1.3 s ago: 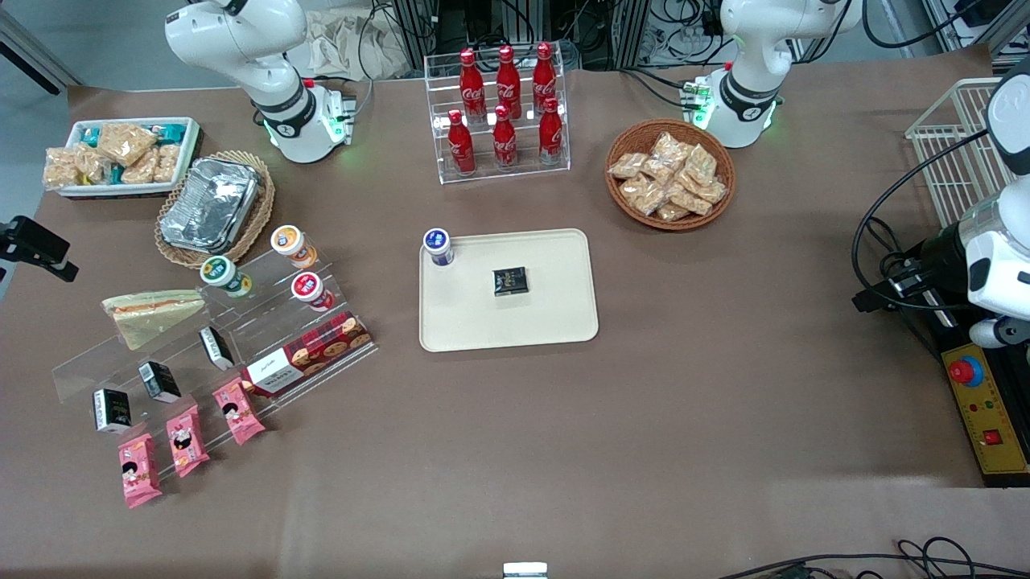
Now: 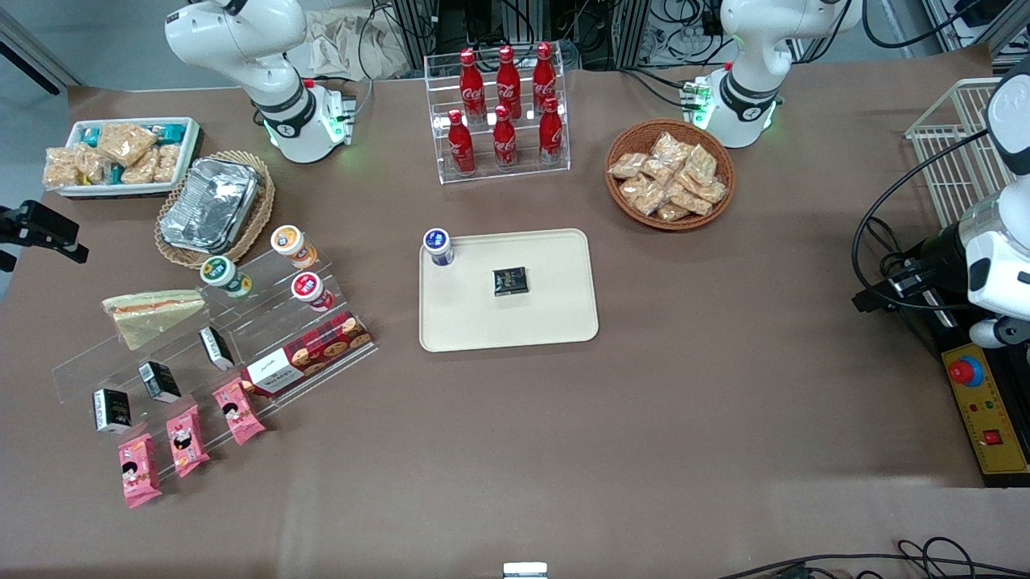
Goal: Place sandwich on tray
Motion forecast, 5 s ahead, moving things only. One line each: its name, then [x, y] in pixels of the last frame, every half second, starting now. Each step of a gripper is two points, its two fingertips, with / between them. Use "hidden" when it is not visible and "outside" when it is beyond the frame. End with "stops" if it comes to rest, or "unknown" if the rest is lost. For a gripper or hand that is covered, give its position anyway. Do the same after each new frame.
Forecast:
wrapped triangular sandwich: [153, 315] [153, 315] [153, 315] [153, 315] [153, 315] [153, 315] [153, 315] [156, 323] [105, 325] [182, 284] [311, 280]
gripper: [19, 265]/[85, 257] [28, 277]/[92, 250] [44, 289]/[101, 254] [59, 306]/[104, 262] [93, 332]/[114, 283] [117, 341]/[126, 294] [134, 338]/[139, 293] [139, 331]/[140, 311] [84, 322]/[87, 310] [157, 274]/[161, 263] [306, 265]/[308, 254]

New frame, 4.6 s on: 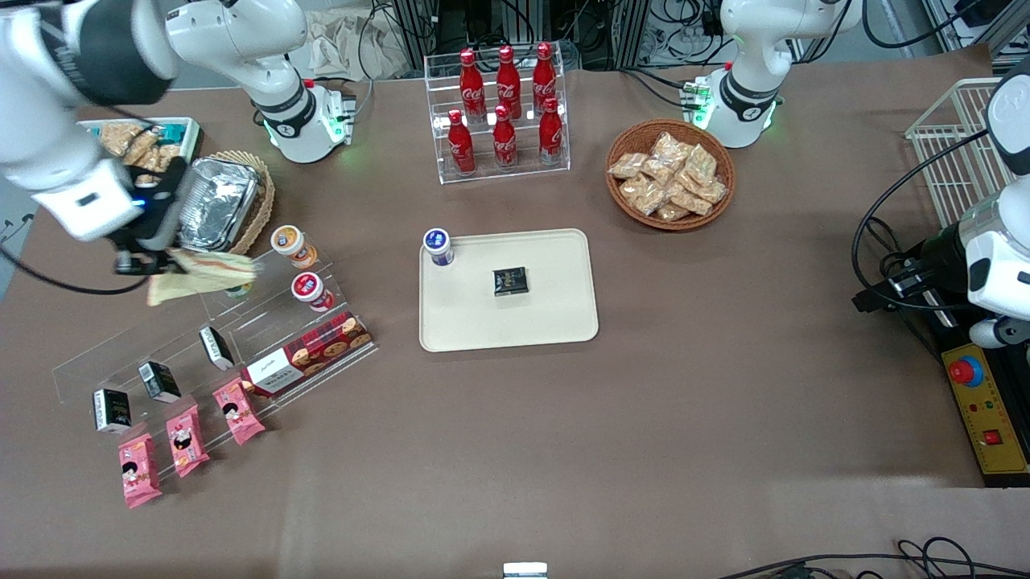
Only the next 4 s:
wrapped triangular sandwich: [200, 275] [340, 282] [450, 296] [499, 310] [512, 320] stops
gripper: [187, 270]/[192, 259] [334, 270]/[336, 260] [448, 291]/[450, 282] [499, 306]/[501, 298] [499, 323]/[505, 307] [493, 335]/[507, 297] [482, 317]/[497, 276] [350, 263]/[388, 224] [201, 258]/[264, 233]

